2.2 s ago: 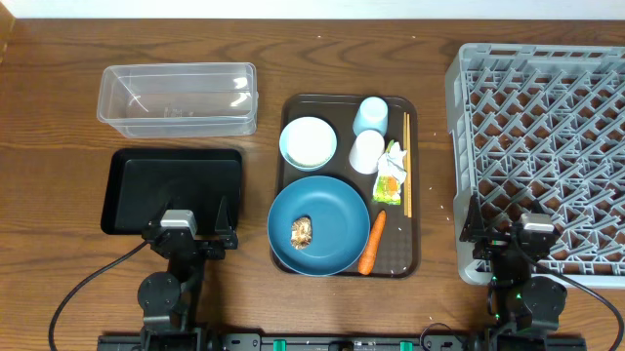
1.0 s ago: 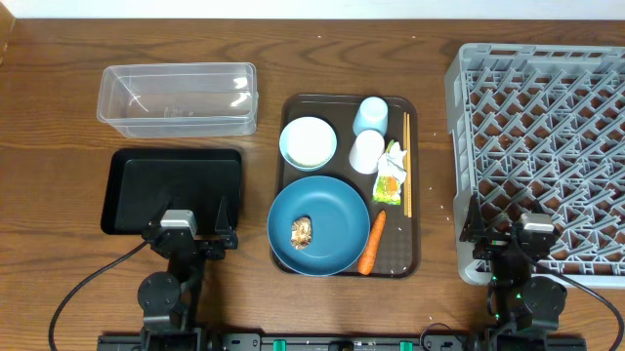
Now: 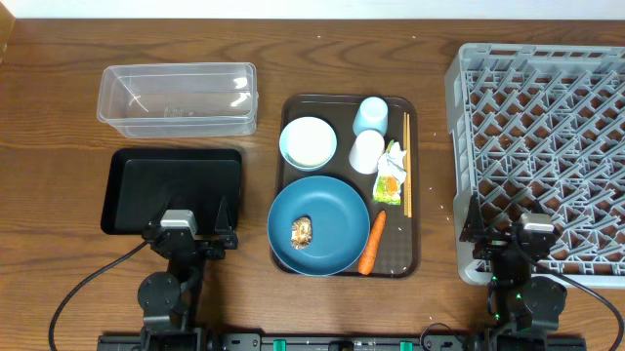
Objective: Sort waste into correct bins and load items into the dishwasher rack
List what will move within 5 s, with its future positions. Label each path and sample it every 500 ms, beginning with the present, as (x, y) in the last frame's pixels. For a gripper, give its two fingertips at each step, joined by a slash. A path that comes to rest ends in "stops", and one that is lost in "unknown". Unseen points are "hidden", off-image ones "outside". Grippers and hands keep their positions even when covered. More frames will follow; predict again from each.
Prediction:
left gripper: (164, 200)/(224, 198) (172, 199)/(230, 200) (211, 198)/(255, 208) (229, 206)/(261, 210) (276, 199)/(288, 208) (320, 207)/(323, 221) (345, 211)/(348, 229) (358, 214)/(364, 231) (358, 216)/(369, 230) (359, 219)/(375, 228) (359, 220)/(375, 226)

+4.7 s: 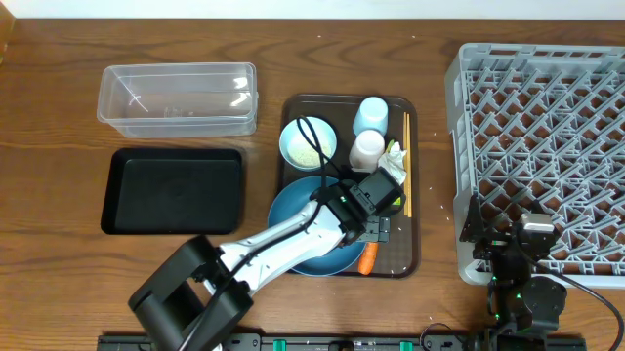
blue plate: (318, 225) (318, 225) (316, 225) (309, 224) (306, 220) (288, 211) (248, 194) (208, 176) (194, 166) (185, 164) (182, 165)
brown food scrap: hidden hidden hidden (291, 228) (287, 226) (271, 220) (237, 208) (203, 196) (192, 185) hidden hidden
orange carrot: (372, 244) (372, 244) (371, 244) (367, 244) (360, 245) stops
left gripper: (359, 220)/(377, 227) (359, 221)/(373, 226) (359, 222)/(369, 226) (355, 223)/(362, 226) (351, 221)/(358, 224) (331, 206)/(337, 209) (285, 173)/(292, 177) (240, 139)/(247, 144) (206, 133)/(211, 137) (185, 133)/(189, 137) (177, 134)/(181, 137)

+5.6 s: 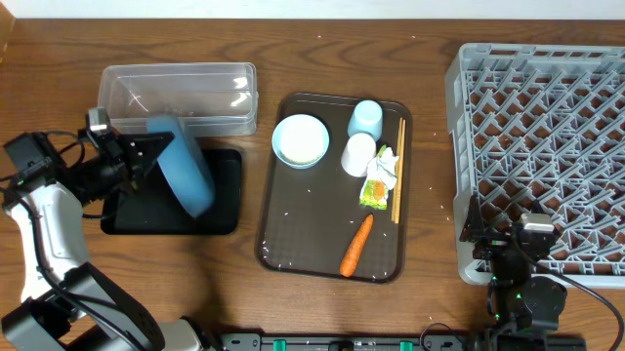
blue plate: (182, 166) (207, 177) (252, 192) (293, 204) (302, 208) (301, 212) stops
left gripper: (170, 134)/(174, 137) (210, 150)/(214, 154) (273, 177)/(278, 181) (330, 201)/(337, 205) (342, 207)/(349, 211) (341, 208)/(351, 214) (342, 218)/(360, 227) (345, 244)/(369, 256) (345, 246)/(372, 258) (344, 247)/(371, 259) (341, 249)/(368, 263)

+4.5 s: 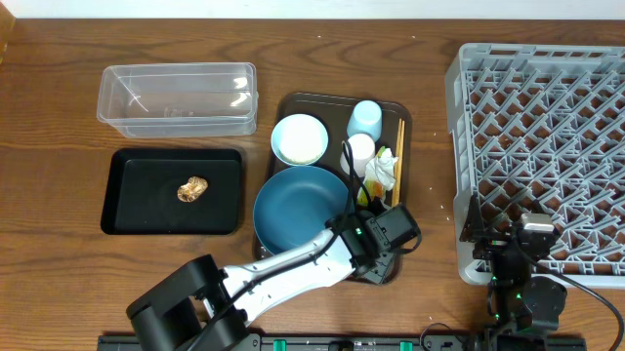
orange carrot: hidden hidden hidden hidden (357, 248) (362, 248) (365, 248) (368, 248) (371, 249) (373, 248) hidden
left gripper: (344, 247)/(371, 259) (341, 250)/(368, 263) (341, 250)/(369, 264) (341, 248)/(369, 259) (345, 246)/(371, 255) (351, 245)/(373, 252) (355, 245)/(375, 251) (359, 247)/(377, 250) (363, 248)/(379, 250) (360, 243)/(376, 246) (313, 218)/(329, 223)

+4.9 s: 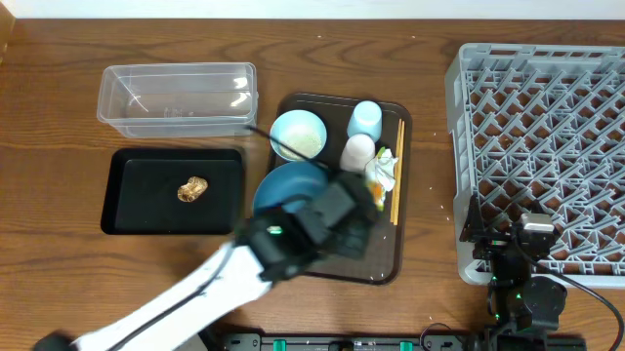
orange carrot: hidden hidden (182, 183) (185, 189) (188, 198) (173, 217) hidden (173, 216) hidden hidden (173, 216)
left gripper: (340, 230)/(355, 235) (223, 183)/(237, 184) (177, 186)/(192, 178) (178, 192)/(192, 184) (173, 196)/(198, 182) (173, 193)/(199, 181) (275, 154)/(281, 175) (307, 141)/(327, 152) (311, 132)/(334, 139) stops

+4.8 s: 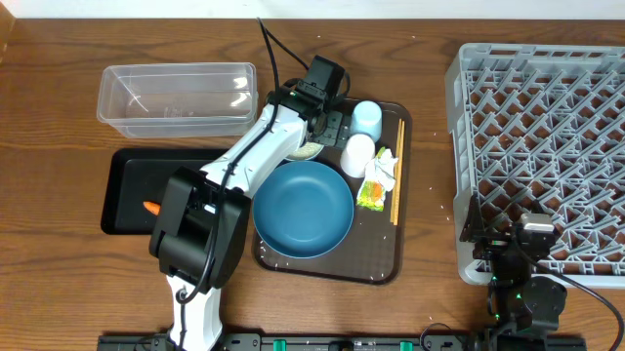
left gripper: (312, 134)/(334, 140) (312, 136)/(333, 143) (312, 139)/(332, 146) (312, 143)/(331, 149) (314, 144)/(332, 151) (317, 146)/(332, 153) (320, 147)/(332, 153) (321, 146)/(329, 150) stops

